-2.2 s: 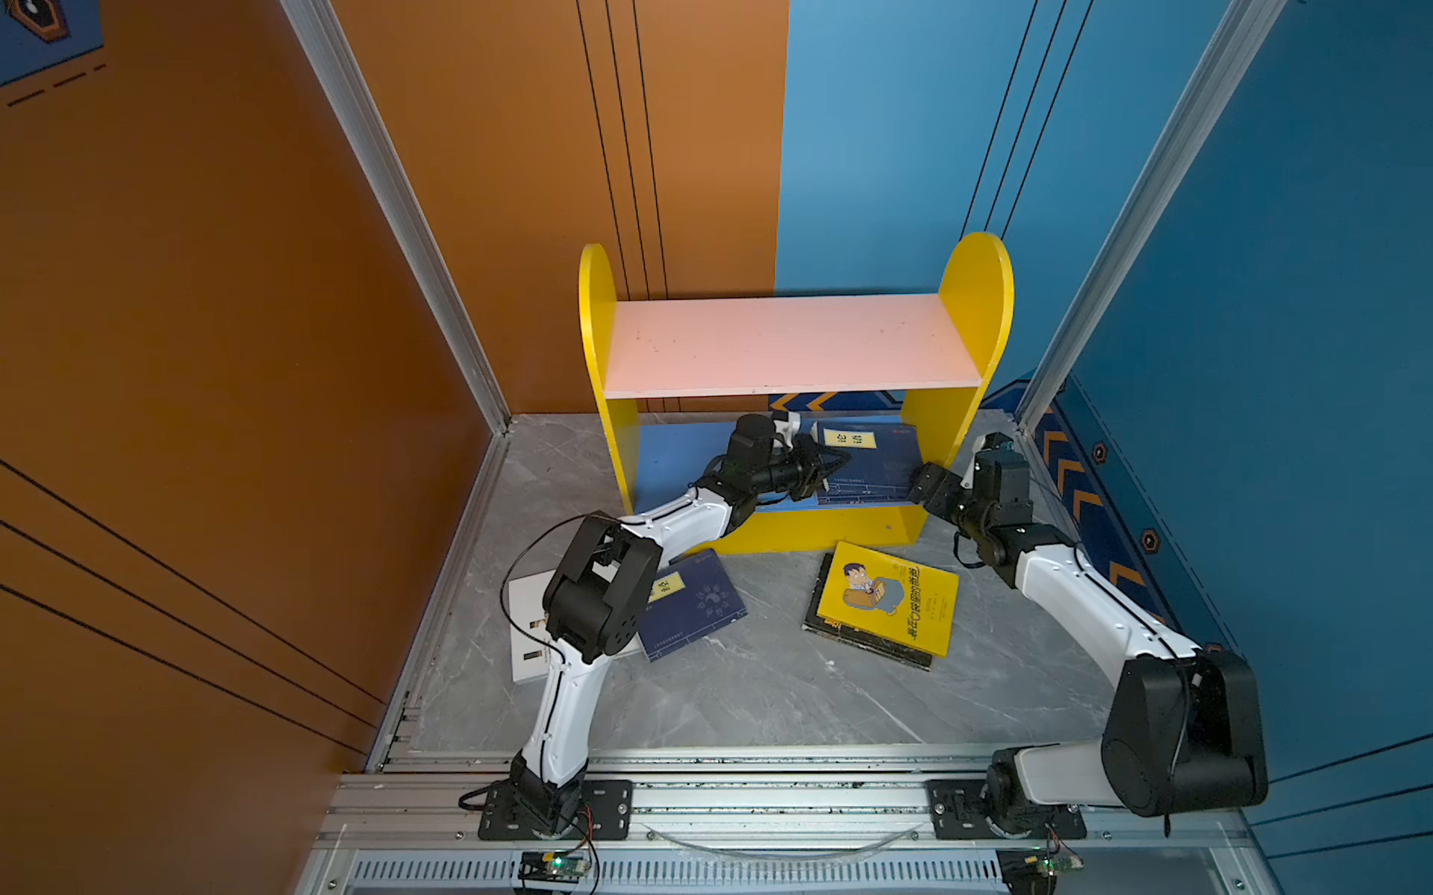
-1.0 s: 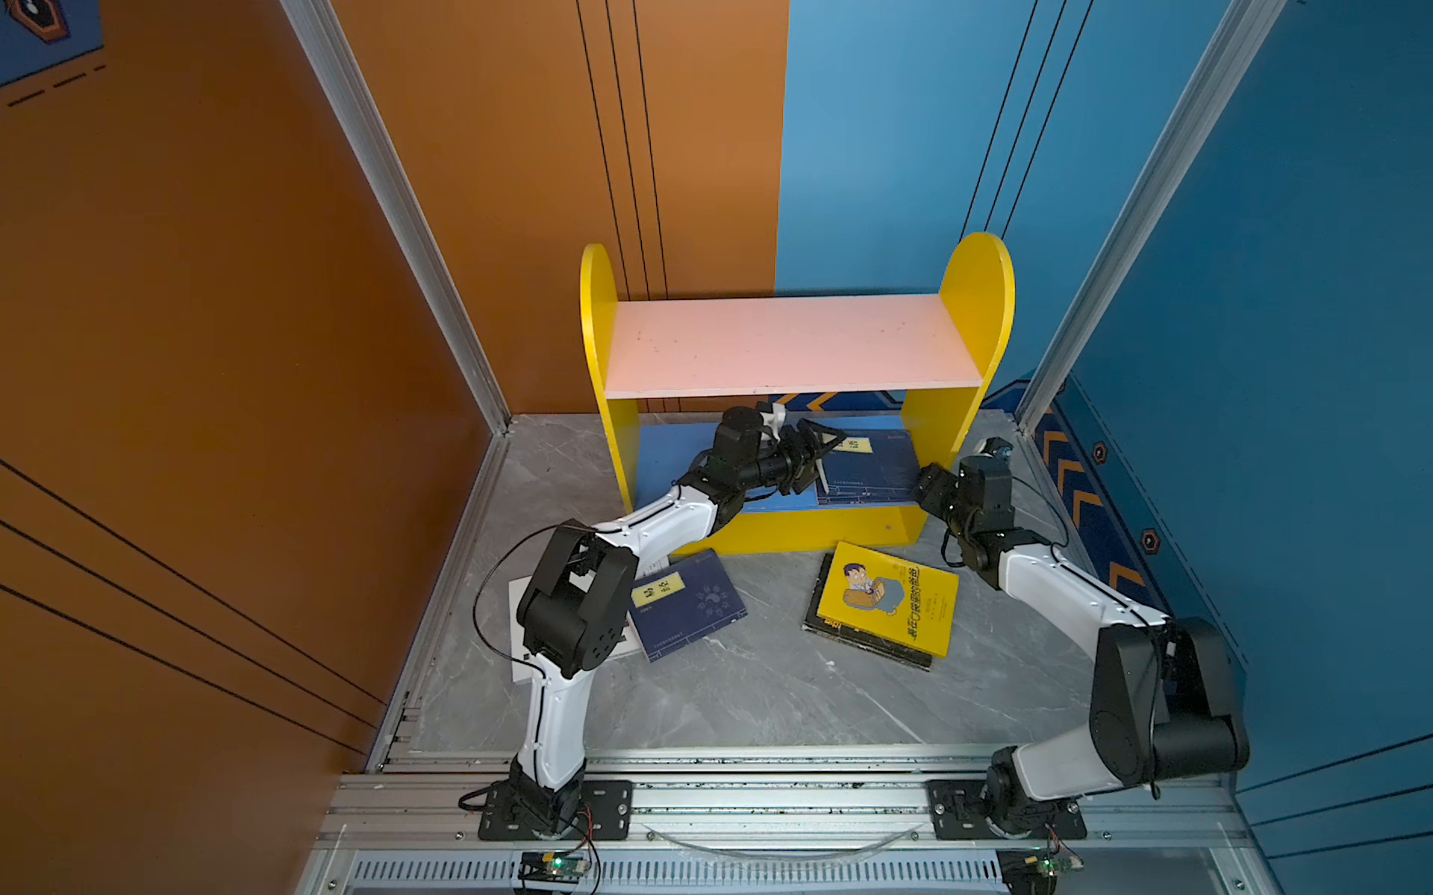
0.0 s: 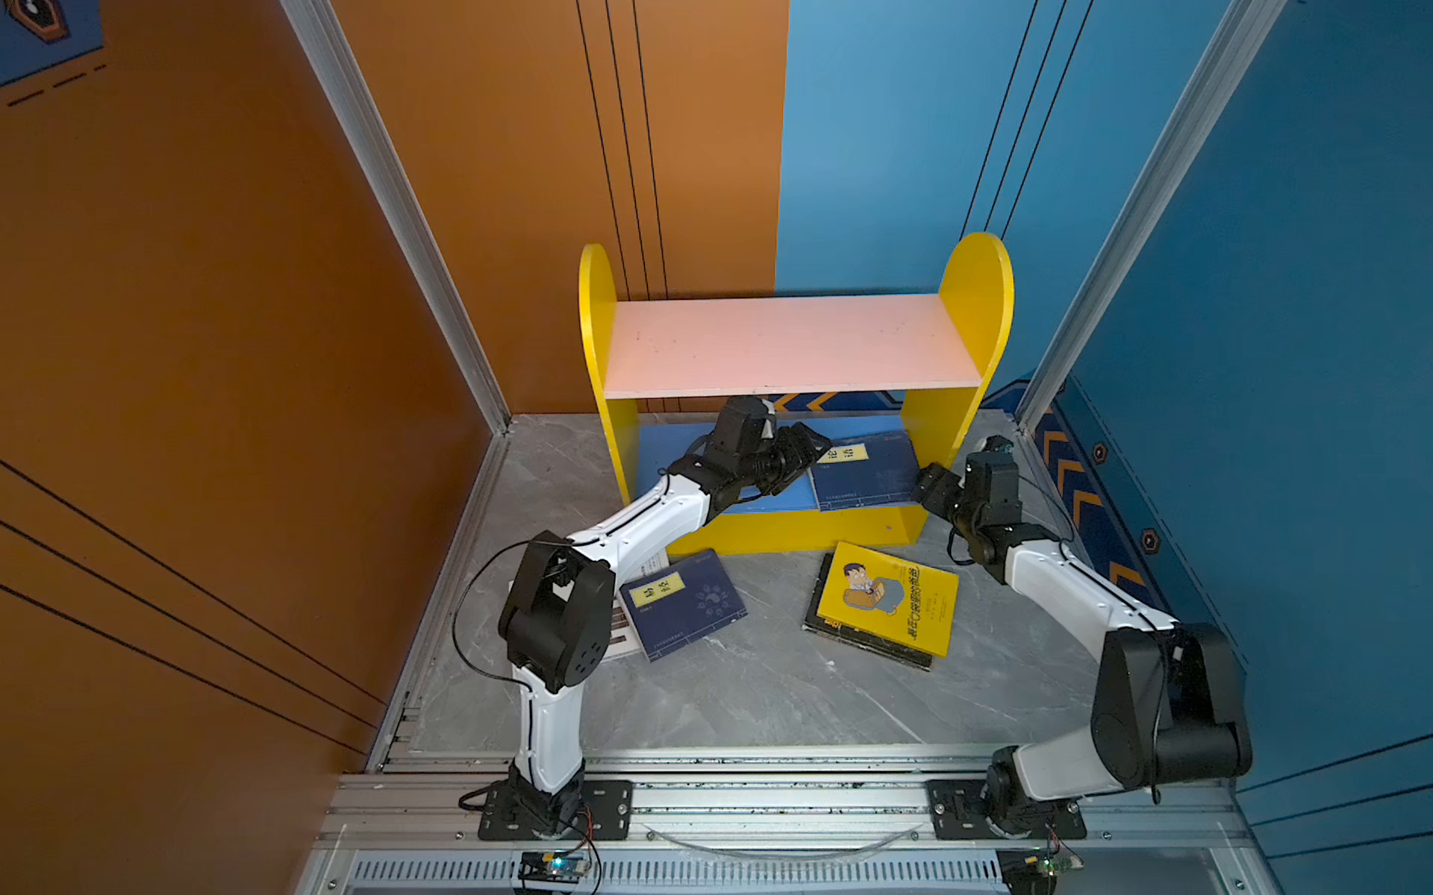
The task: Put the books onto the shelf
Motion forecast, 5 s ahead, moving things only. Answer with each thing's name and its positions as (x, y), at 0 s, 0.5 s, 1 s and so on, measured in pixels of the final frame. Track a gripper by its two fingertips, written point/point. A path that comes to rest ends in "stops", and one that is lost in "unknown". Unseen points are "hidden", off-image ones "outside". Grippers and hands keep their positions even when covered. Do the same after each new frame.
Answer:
robot's left gripper: (806, 466)/(831, 443) (810, 477)/(841, 456) (815, 473)/(845, 458) (817, 470)/(848, 454) (815, 463)/(846, 447) (815, 460)/(848, 442) (806, 468)/(848, 458) (809, 480)/(845, 497) (814, 486)/(843, 506) (814, 488)/(836, 501) (812, 489)/(844, 511)
robot's right gripper: (921, 474)/(961, 496) (914, 478)/(955, 499) (910, 480)/(950, 501) (902, 474)/(943, 495) (902, 482)/(941, 500) (904, 496)/(945, 510) (910, 505)/(953, 519) (916, 511)/(962, 526) stops

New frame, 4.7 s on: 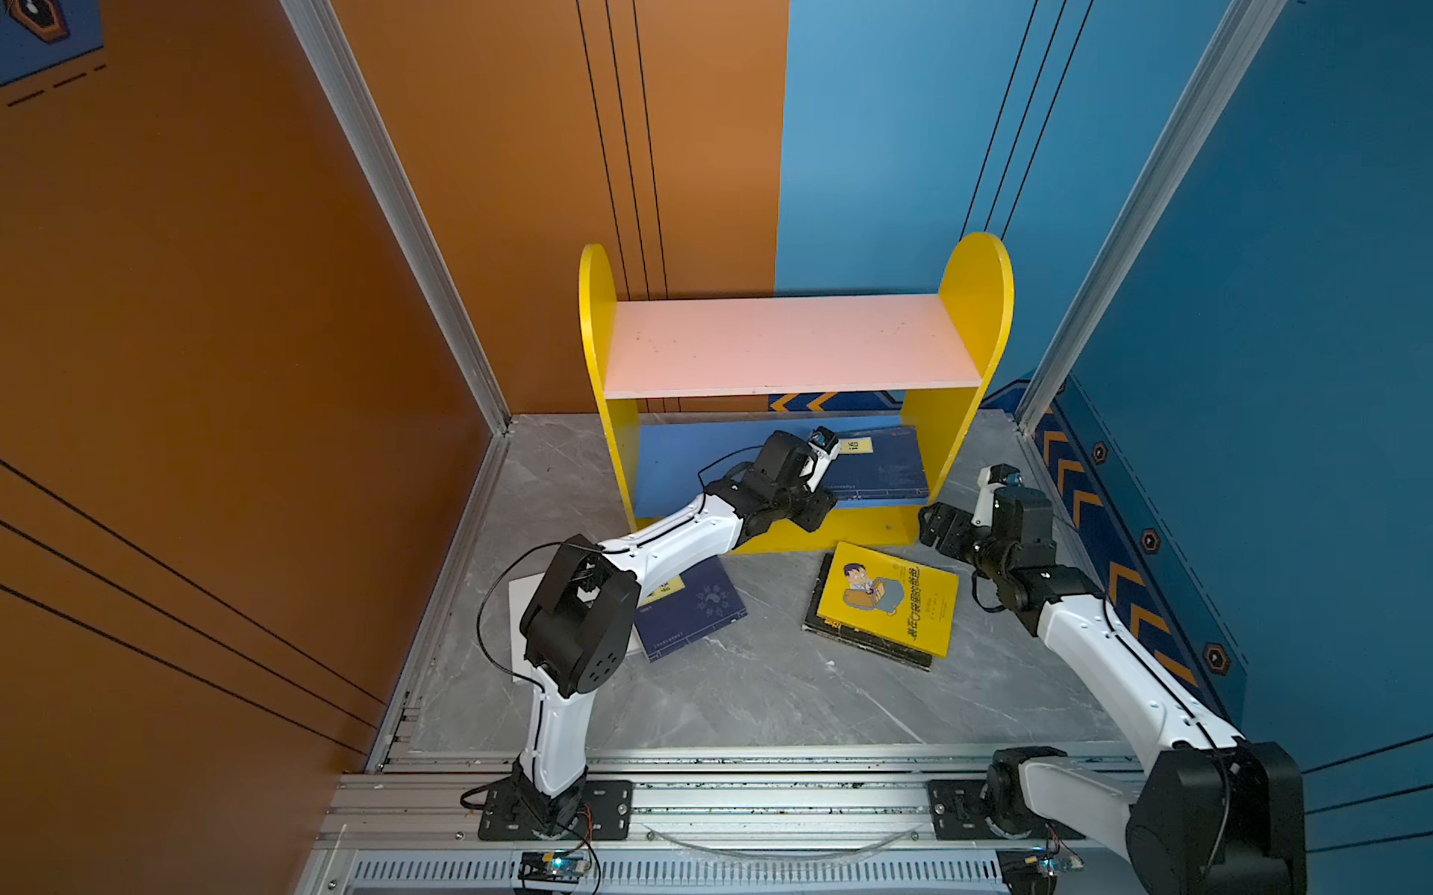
robot's left gripper: (815, 488)/(837, 502) (808, 489)/(842, 511) (809, 490)/(843, 512) (811, 491)/(840, 510) (805, 487)/(836, 505) (790, 494)/(830, 522) (778, 584)/(818, 603) (801, 596)/(840, 608) (810, 598)/(848, 609) (823, 596)/(858, 605) (826, 594)/(859, 602)
robot's right gripper: (921, 513)/(966, 529) (915, 508)/(958, 525) (911, 497)/(952, 513) (910, 496)/(949, 513) (917, 491)/(959, 508) (941, 522)/(992, 544) (948, 593)/(993, 625) (935, 629)/(967, 668) (925, 623)/(948, 657) (922, 615)/(939, 641) (924, 597)/(934, 615)

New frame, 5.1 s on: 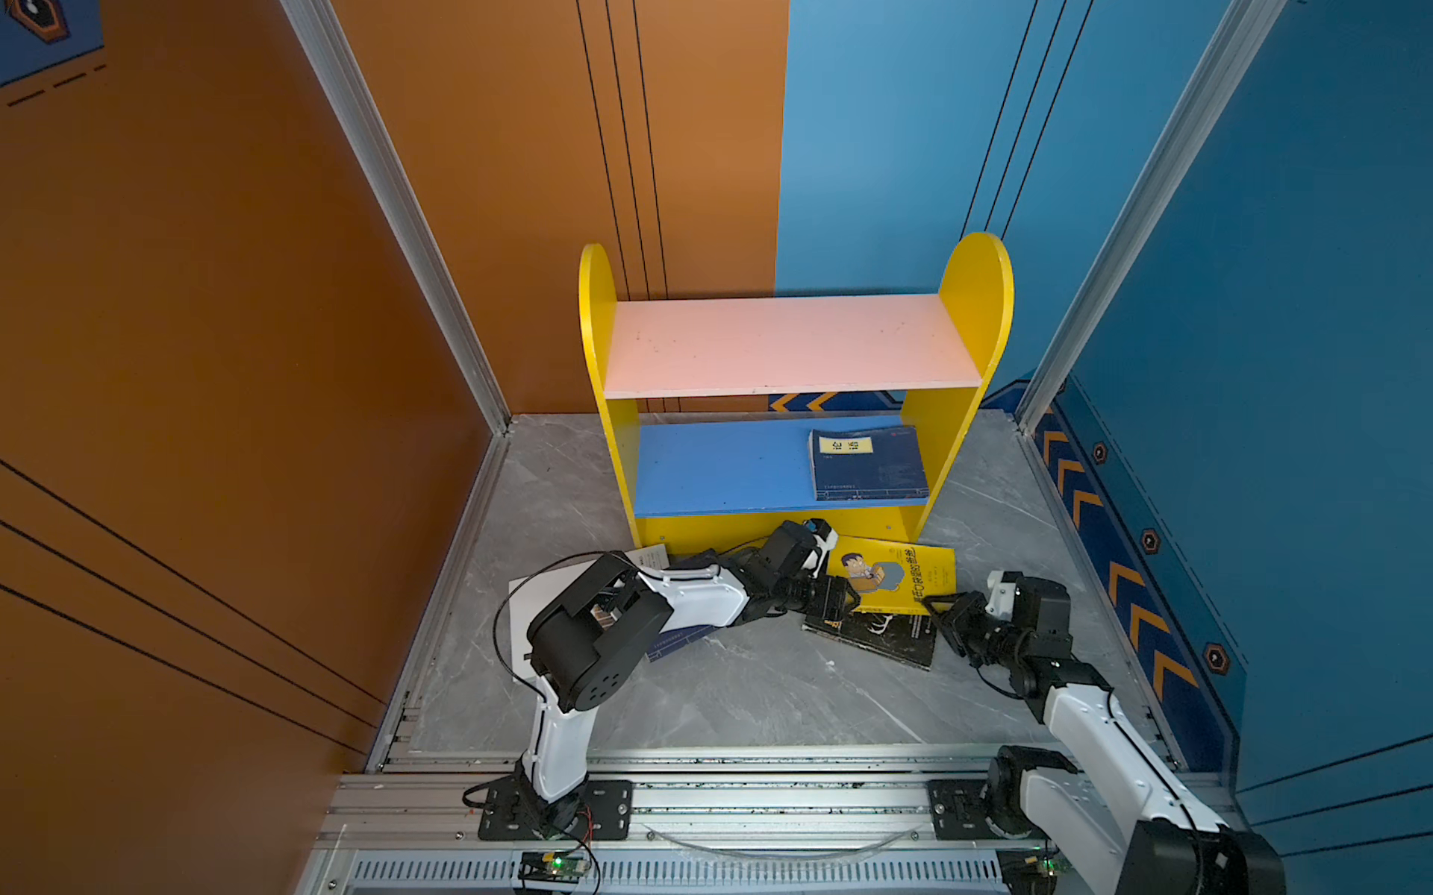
yellow book with cartoon cover: (891, 575) (891, 568) (923, 548) (901, 512) (867, 476) (861, 475) (853, 468) (846, 456) (831, 456) (801, 456) (772, 456)
robot's left gripper: (828, 594)/(860, 603) (828, 595)/(861, 603) (822, 561)/(856, 577) (789, 544)/(814, 543) (788, 508)/(789, 491) (751, 503)/(752, 483) (767, 515)/(775, 497) (783, 515)/(791, 503) (778, 505)/(784, 498) (734, 497)/(735, 495) (706, 497)/(708, 494)
robot's right gripper: (923, 600)/(929, 613) (928, 588)/(930, 595) (959, 562)/(961, 569) (946, 533)/(946, 539) (905, 503)/(907, 507) (907, 495)/(908, 498) (898, 485)/(899, 489) (890, 473)/(891, 477) (876, 477)/(877, 481) (845, 473)/(848, 482) (827, 470)/(826, 477)

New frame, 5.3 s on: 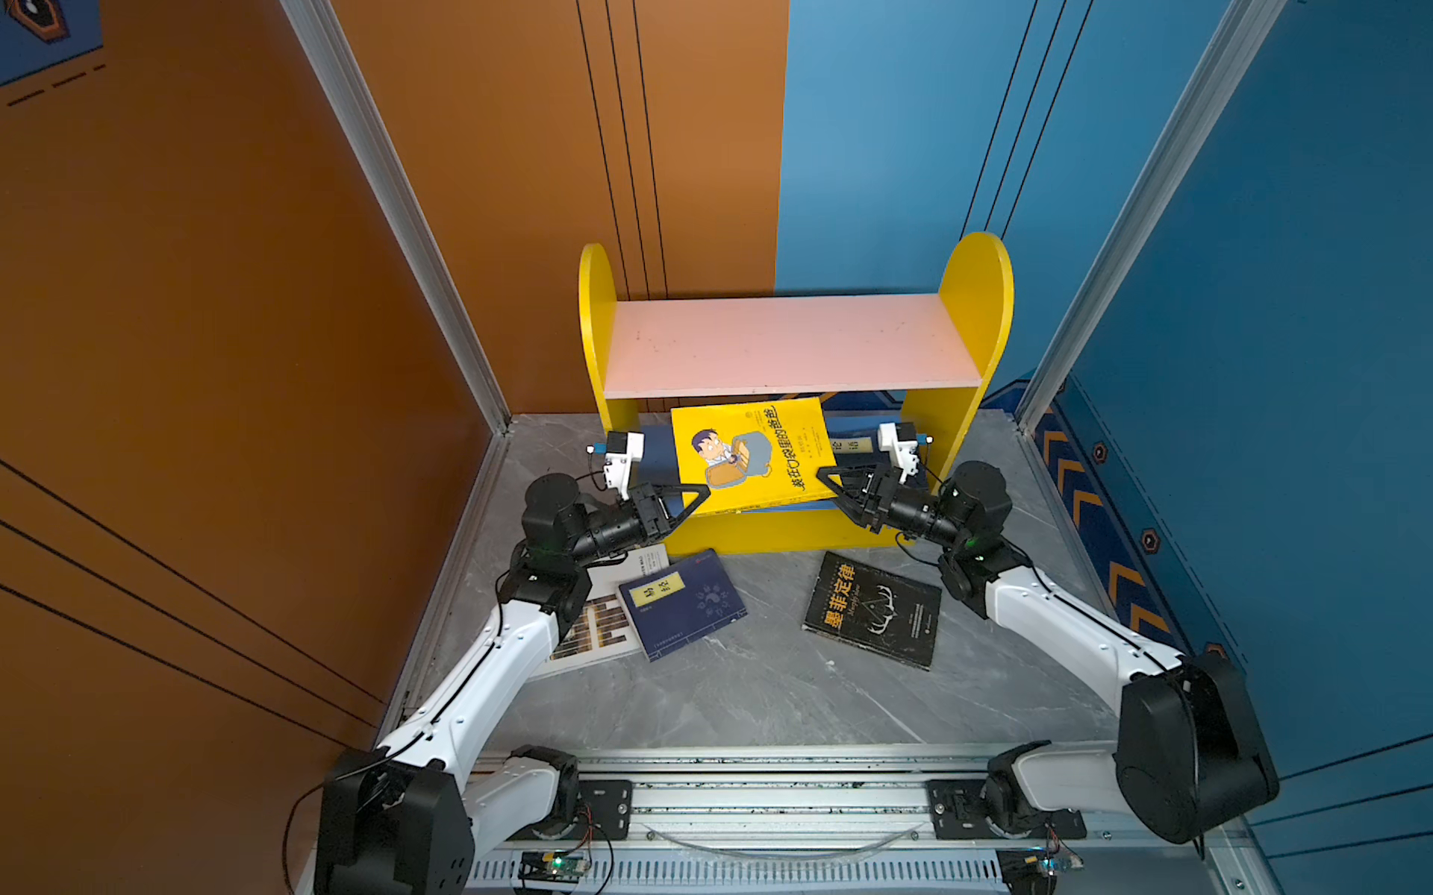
yellow book with cartoon cover: (755, 456) (755, 464) (751, 471) (716, 470) (701, 469) stops
robot's left gripper: (706, 493)/(708, 491) (704, 499)/(706, 497) (614, 491)/(642, 479) (568, 533)/(610, 512) (572, 537)/(615, 515) (584, 531)/(629, 510) (591, 533)/(635, 510) (606, 523)/(647, 499) stops
robot's right gripper: (818, 473)/(818, 482) (810, 484)/(810, 488) (797, 484)/(798, 489) (751, 485)/(754, 489) (741, 476)/(745, 479) (738, 473)/(742, 477) (736, 476)/(739, 480) (736, 478)/(739, 482) (735, 479)/(739, 484) (732, 484)/(744, 492) (742, 485)/(759, 492)

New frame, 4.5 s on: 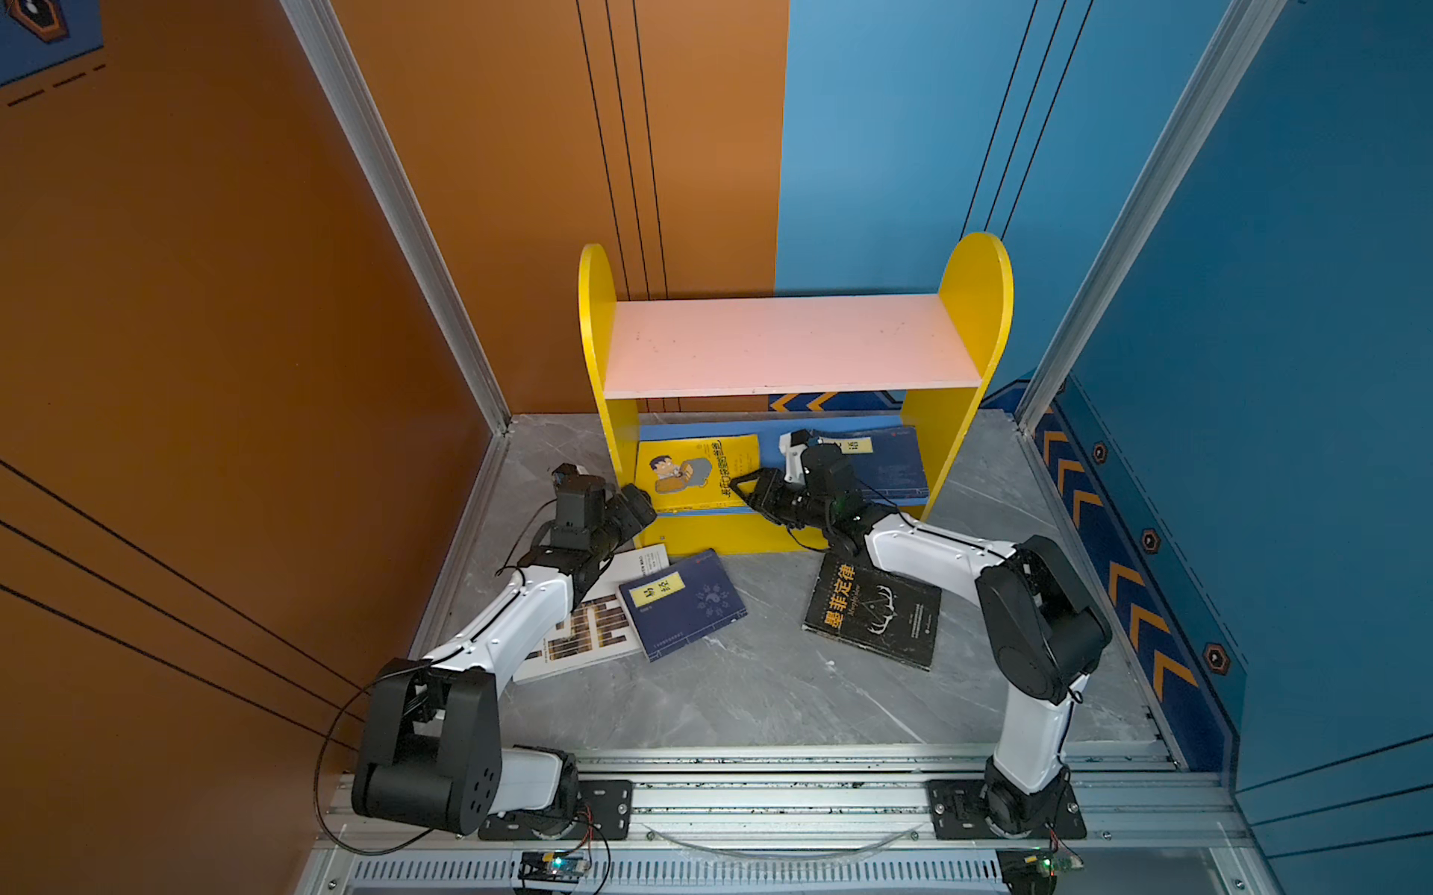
robot's left gripper: (609, 526)/(647, 497) (609, 525)/(647, 497) (610, 525)/(648, 497) (611, 527)/(649, 499) (622, 510)/(663, 490) (623, 523)/(669, 509) (707, 575)/(755, 579) (769, 602)/(815, 616) (802, 601)/(843, 613) (815, 608)/(843, 615) (805, 614)/(835, 623)
robot's right gripper: (732, 484)/(744, 492) (742, 485)/(759, 492) (746, 487)/(763, 493) (745, 488)/(762, 492) (747, 467)/(774, 470) (810, 505)/(849, 510) (893, 562)/(942, 590) (935, 628)/(974, 670) (922, 629)/(956, 670) (907, 609)/(940, 648) (892, 593)/(928, 627)

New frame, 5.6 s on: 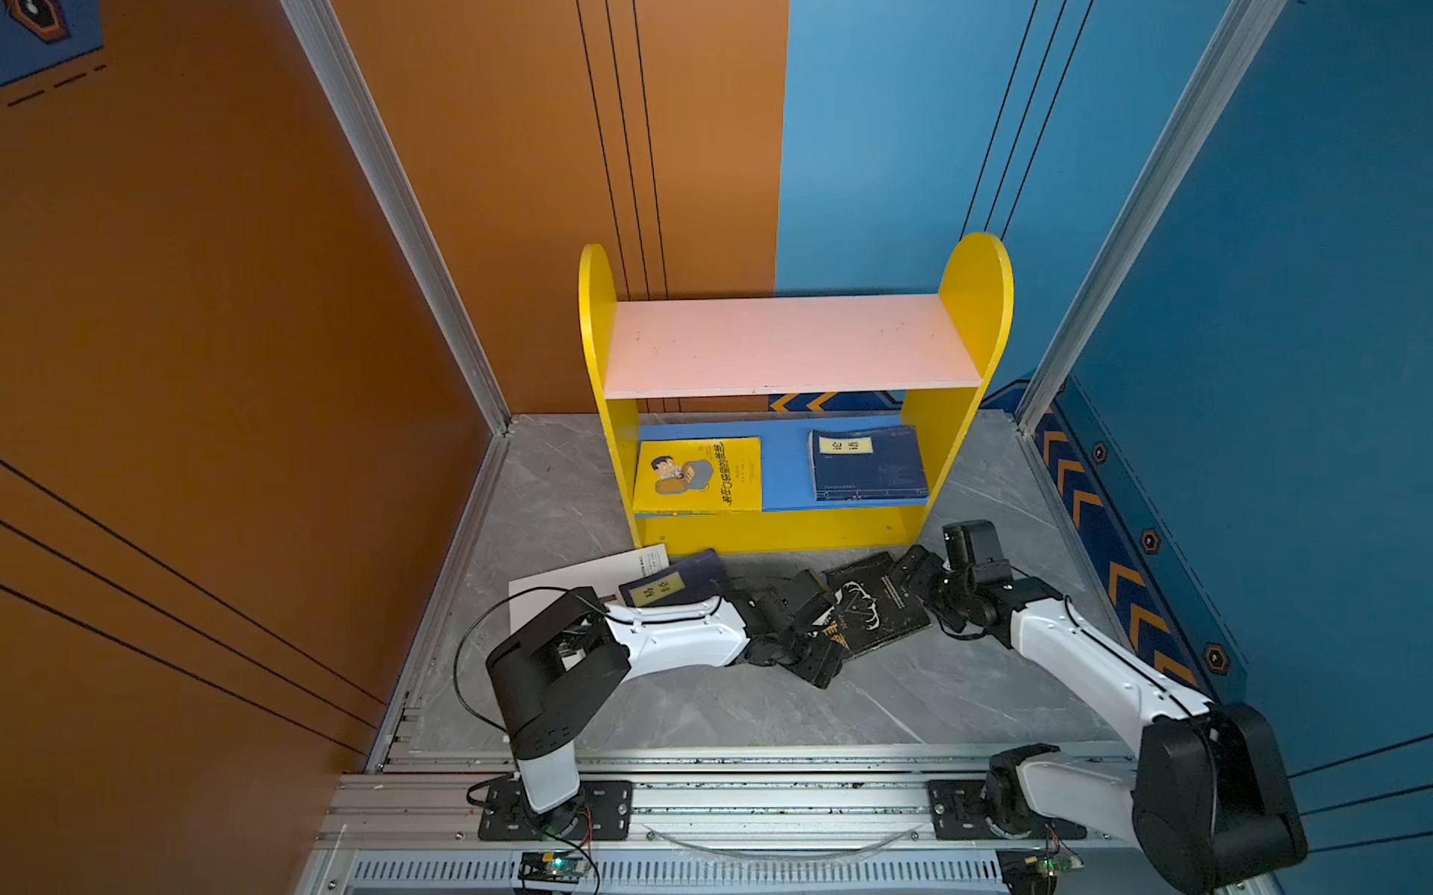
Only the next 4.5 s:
robot's left gripper: (802, 647)/(838, 668) (799, 602)/(840, 620) (801, 589)/(842, 606) (818, 587)/(859, 602) (841, 595)/(878, 611) (833, 592)/(870, 608) (800, 566)/(840, 581) (799, 567)/(838, 582) (816, 578)/(855, 590) (827, 587)/(864, 597)
robot's right gripper: (892, 568)/(931, 600) (917, 607)/(952, 650) (889, 613)/(923, 654) (874, 582)/(899, 624) (871, 580)/(894, 623) (870, 579)/(892, 619) (883, 568)/(906, 612) (877, 587)/(902, 633) (876, 582)/(899, 625) (874, 558)/(887, 592)

